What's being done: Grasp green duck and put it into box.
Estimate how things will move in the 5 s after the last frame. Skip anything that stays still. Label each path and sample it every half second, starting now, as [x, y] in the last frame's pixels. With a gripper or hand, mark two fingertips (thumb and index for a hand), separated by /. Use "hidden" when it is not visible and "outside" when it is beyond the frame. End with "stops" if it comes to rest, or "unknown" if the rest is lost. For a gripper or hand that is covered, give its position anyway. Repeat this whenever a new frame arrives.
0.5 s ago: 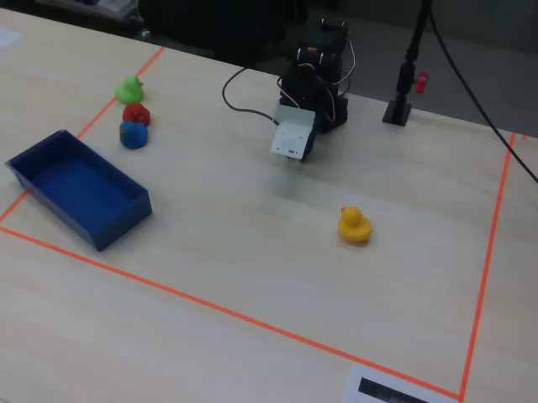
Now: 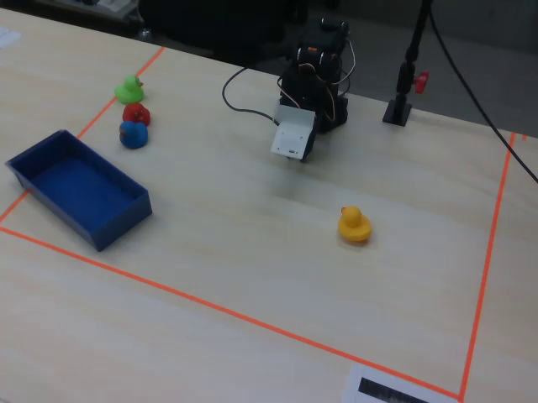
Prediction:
black robot gripper: [288, 160]/[303, 162] [288, 160]/[303, 162] [288, 160]/[303, 162] [286, 158]/[299, 160] [283, 156]/[293, 158] [279, 154]/[288, 155] [176, 80]/[189, 92] outside [123, 39]/[114, 51] [136, 65]/[131, 78] [129, 79]/[121, 93]
human hand: outside outside outside outside outside outside outside outside outside [534, 118]/[520, 117] [528, 129]/[511, 126]

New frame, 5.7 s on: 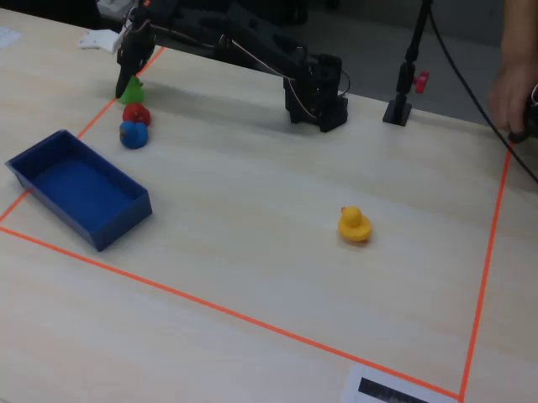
green rubber duck: [130, 92] [131, 91] [129, 86] [112, 104] [96, 131] [89, 169] [98, 190] [107, 203] [109, 210] stops
black robot gripper: [127, 83]/[118, 98] [129, 89]/[124, 103] [129, 85]/[124, 97] [110, 104]/[106, 118] [94, 130]/[91, 147] [87, 167]/[84, 186] [91, 182]/[98, 206] [132, 159]/[148, 177] [223, 130]/[241, 134] [279, 154]/[296, 159] [286, 158]/[303, 163]
human hand: [517, 133]/[501, 128] [514, 138]/[498, 137] [534, 117]/[514, 120] outside outside outside outside outside outside outside outside

